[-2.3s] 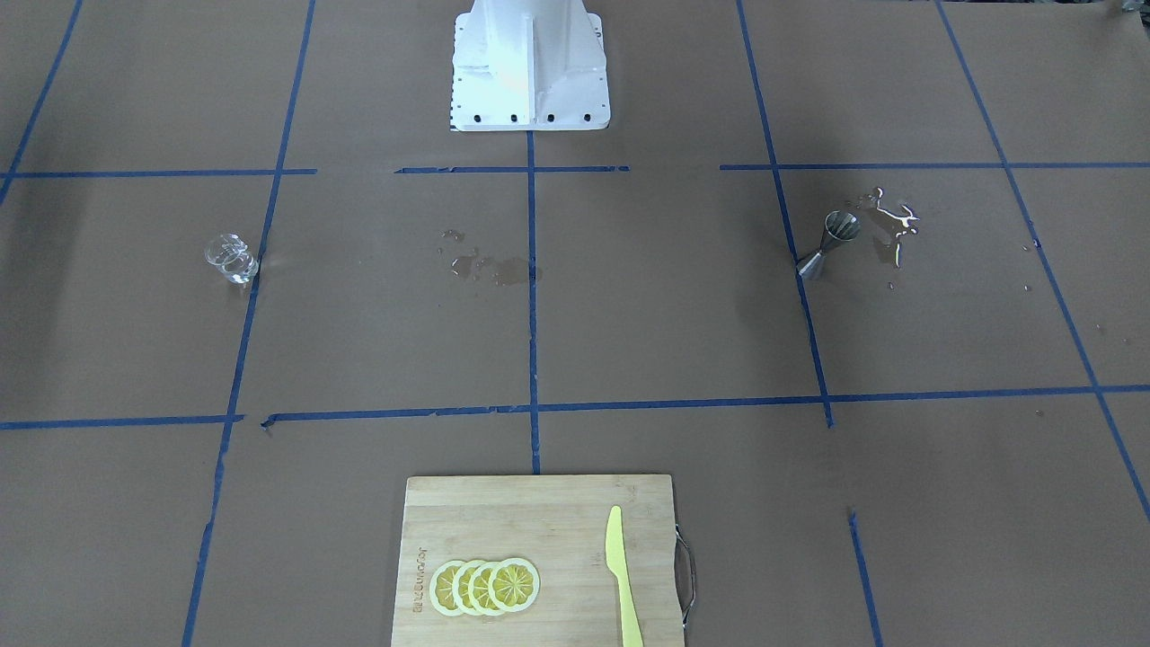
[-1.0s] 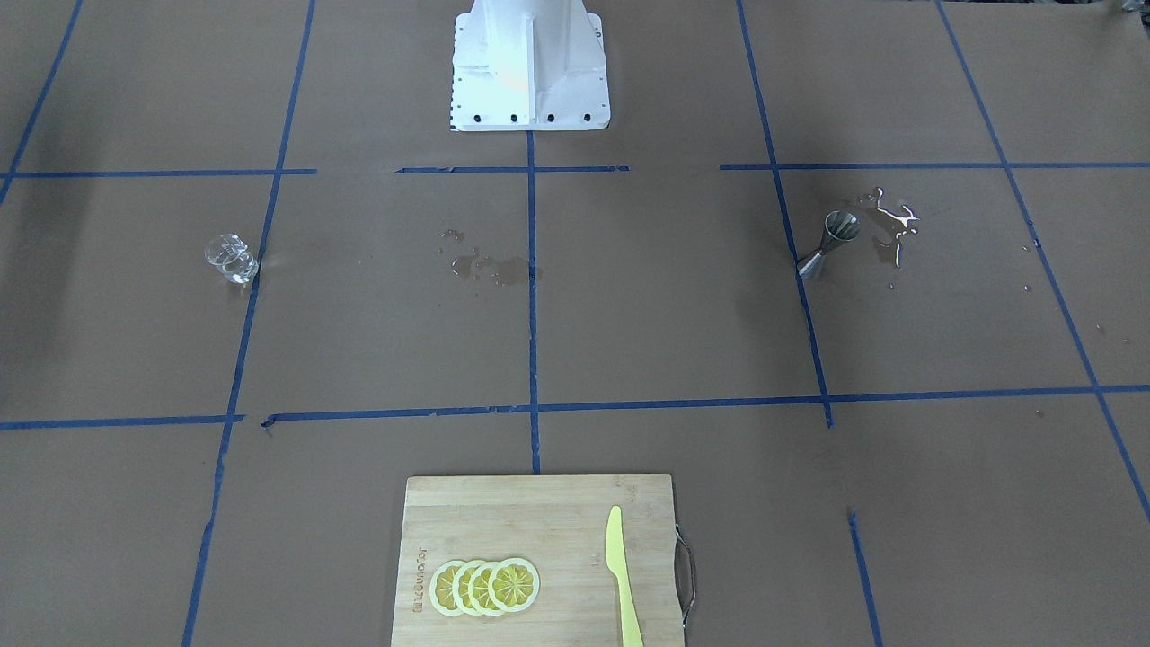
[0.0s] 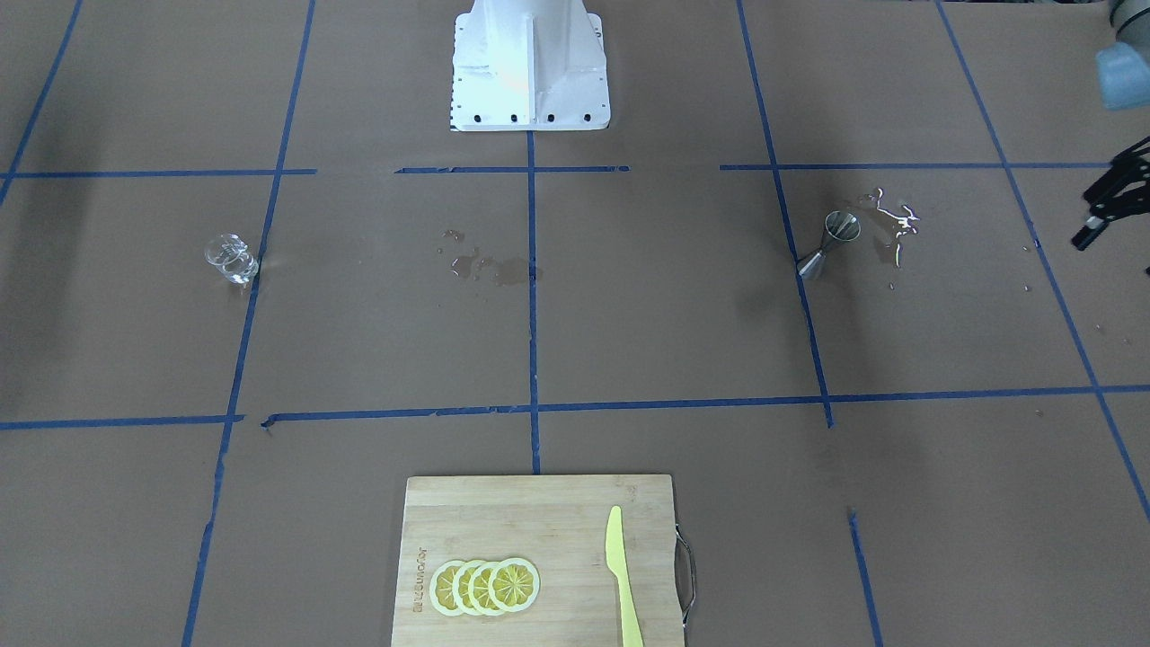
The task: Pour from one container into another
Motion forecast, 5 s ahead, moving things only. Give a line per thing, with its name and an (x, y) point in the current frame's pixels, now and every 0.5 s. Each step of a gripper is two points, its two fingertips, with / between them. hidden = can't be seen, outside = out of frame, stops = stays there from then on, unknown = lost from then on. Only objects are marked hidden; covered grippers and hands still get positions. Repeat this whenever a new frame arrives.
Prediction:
robot's left gripper: outside/(1084, 246) (934, 280)/(874, 255) (886, 236)/(827, 220) (894, 204)/(839, 193) (862, 208)/(808, 197) (845, 218)/(788, 210) (850, 234)/(794, 227) (867, 251)/(811, 247) (855, 260)/(806, 256) (845, 266)/(828, 265) (838, 250)/(824, 248)

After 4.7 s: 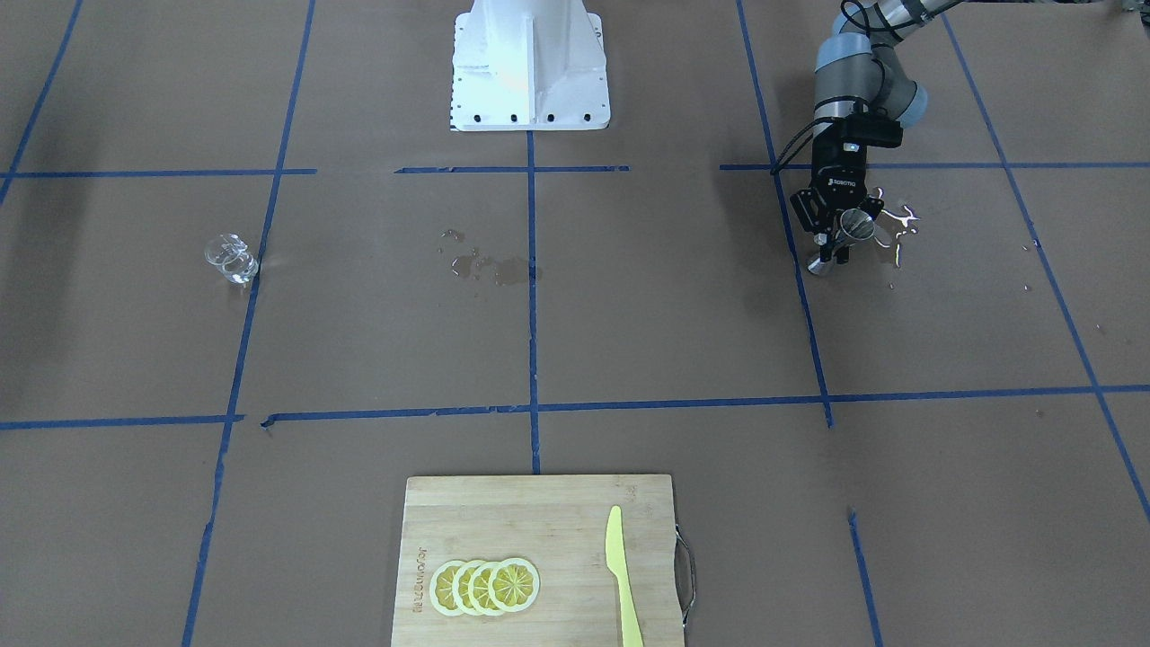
steel jigger: (841, 241) (843, 230) (845, 220) (840, 213) (827, 211) (813, 209) stops
robot's left gripper: (842, 264)/(827, 262) (838, 245)/(823, 242) (842, 245)/(827, 241) (835, 241)/(819, 237) (812, 237)/(797, 232) stops
robot's right gripper: outside outside outside (106, 255)/(35, 288) (213, 214)/(143, 239) (278, 182)/(208, 196) (266, 198)/(201, 208) (278, 209)/(215, 218) (276, 217)/(213, 225) (266, 236)/(202, 241) (260, 246)/(197, 251)

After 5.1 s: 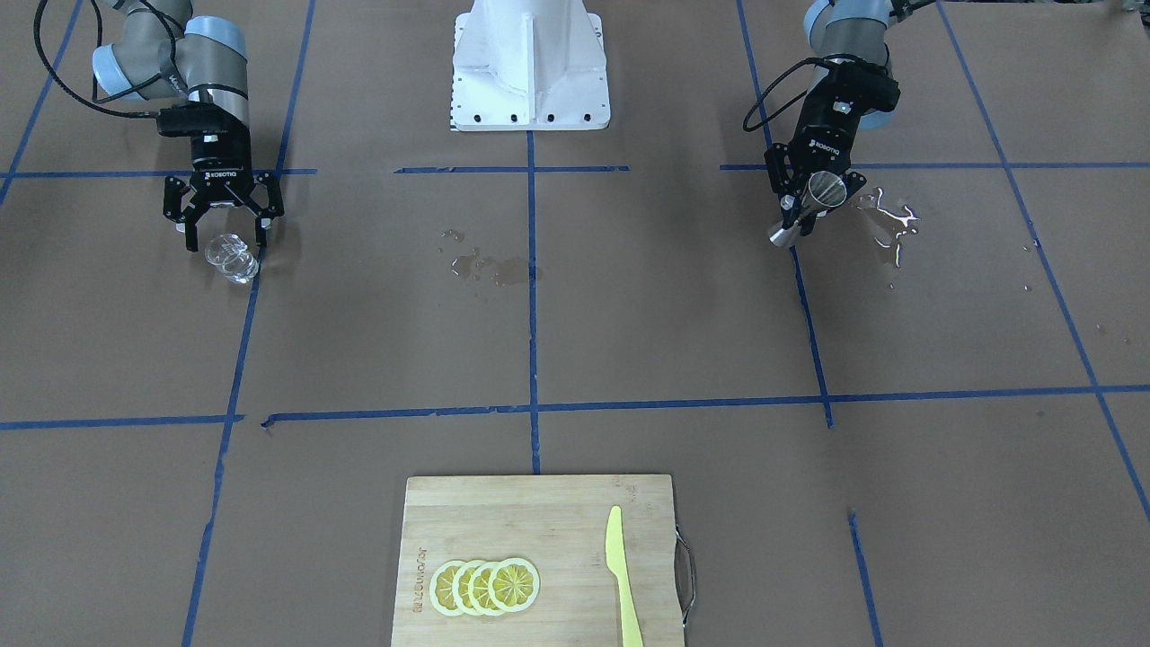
steel jigger: (809, 207) (809, 207) (809, 206) (809, 205) (763, 217) (712, 230) (659, 240) (603, 244) (565, 245) (555, 242) (544, 239)
small clear glass cup: (232, 259) (232, 259) (233, 259) (235, 261) (286, 243) (342, 224) (394, 209) (439, 200) (469, 192) (472, 186) (476, 180)
robot's left gripper: (804, 234)/(789, 229) (805, 234)/(790, 229) (804, 234)/(789, 228) (804, 232)/(789, 227) (799, 233)/(784, 227) (748, 242)/(733, 236) (650, 282)/(636, 273) (595, 281)/(583, 272) (549, 272)/(539, 261) (535, 271)/(526, 259) (530, 266)/(521, 253)
robot's right gripper: (260, 248)/(196, 252) (273, 259)/(211, 262) (268, 266)/(218, 269) (259, 274)/(223, 275) (280, 260)/(243, 262) (361, 239)/(324, 244) (411, 214)/(374, 220) (455, 200)/(415, 208) (493, 197)/(454, 208) (489, 179)/(450, 190) (497, 182)/(458, 190)

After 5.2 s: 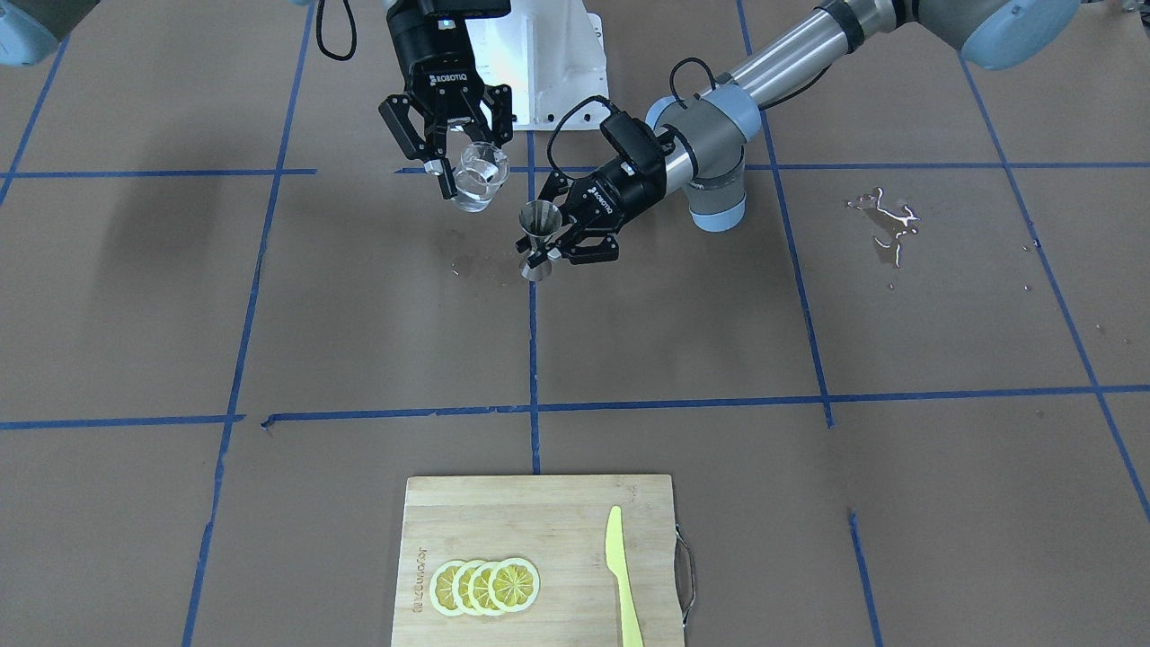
steel jigger: (539, 237) (525, 235) (515, 233) (511, 232) (508, 231) stops
robot's left gripper: (527, 263)/(518, 251) (518, 261)/(508, 248) (504, 260)/(495, 247) (499, 260)/(490, 247) (498, 258)/(488, 246) stops
robot's right gripper: (494, 186)/(455, 194) (491, 196)/(454, 203) (490, 200)/(455, 206) (489, 201)/(456, 206) (479, 207)/(447, 210) (471, 211)/(440, 212) (474, 205)/(446, 204) (469, 206)/(445, 203) stops

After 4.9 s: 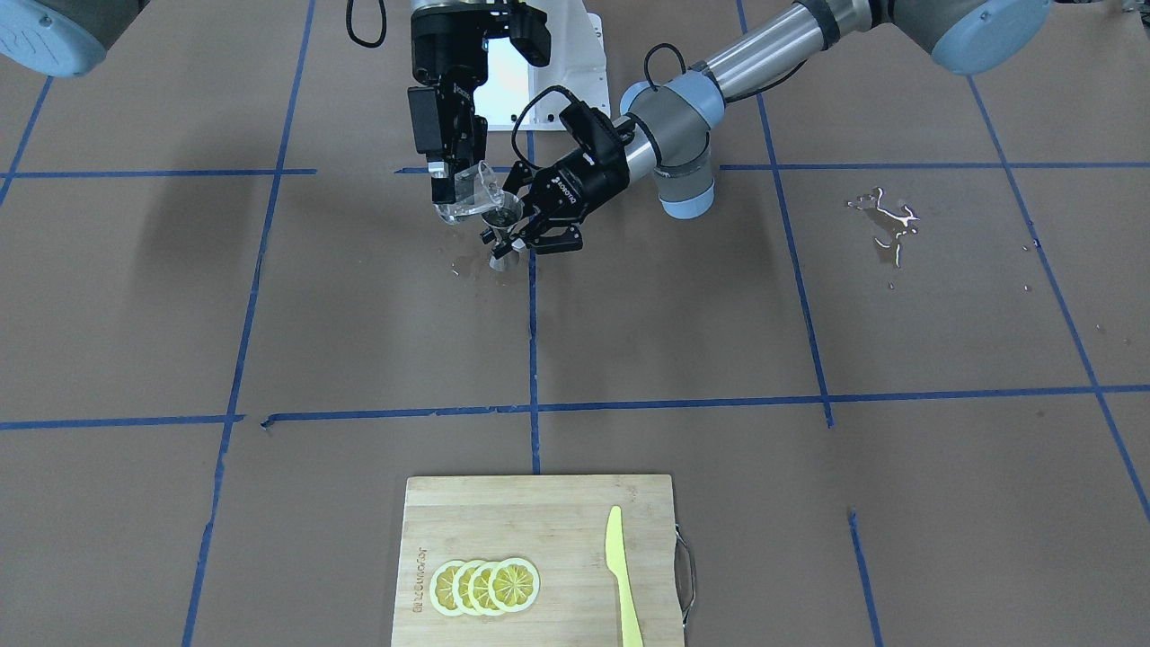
steel jigger: (501, 228) (501, 228) (500, 228) (500, 228) (528, 233) (592, 234) (665, 234) (722, 234) (726, 237) stops
small clear glass cup: (469, 192) (467, 192) (464, 191) (462, 191) (436, 188) (381, 213) (318, 246) (269, 272) stops
robot's left gripper: (492, 254)/(482, 242) (491, 253)/(482, 241) (490, 252)/(480, 240) (490, 253)/(481, 241) (512, 261)/(501, 249) (573, 257)/(560, 246) (674, 254)/(659, 246) (721, 266)/(704, 258) stops
robot's right gripper: (464, 206)/(446, 201) (460, 207)/(444, 202) (459, 207)/(444, 202) (460, 205)/(437, 200) (456, 197)/(416, 195) (391, 228)/(347, 231) (343, 278)/(303, 277) (287, 290)/(250, 288) stops

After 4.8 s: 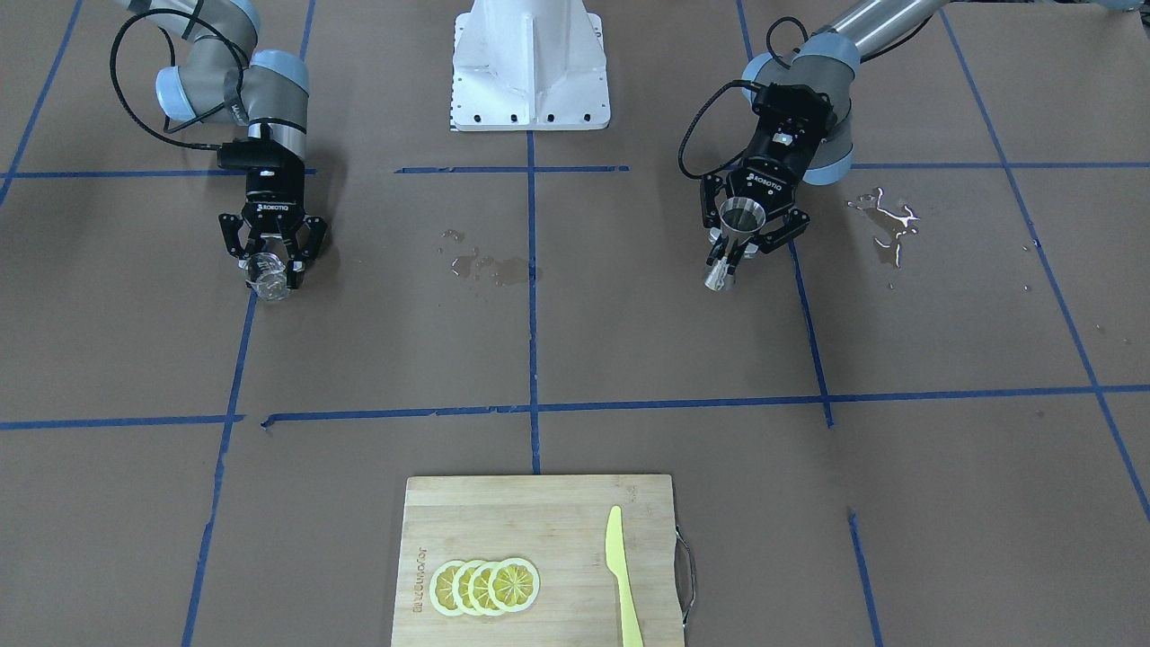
steel jigger: (733, 241) (733, 240) (752, 241) (814, 247) (875, 253) (915, 246) (955, 239) (995, 232) (946, 223) (924, 222) (914, 223)
robot's left gripper: (730, 270)/(713, 263) (728, 268)/(711, 261) (728, 268)/(711, 261) (745, 273)/(728, 266) (888, 281)/(869, 277) (1015, 242)/(996, 238) (1021, 255)/(1004, 251) (1000, 257)/(984, 254) (939, 246)/(925, 242) (911, 246)/(898, 242) (913, 246)/(899, 243)
robot's right gripper: (290, 289)/(255, 289) (298, 283)/(250, 284) (309, 260)/(248, 265) (301, 214)/(237, 223) (280, 190)/(209, 200) (259, 214)/(185, 221) (260, 220)/(186, 228) stops

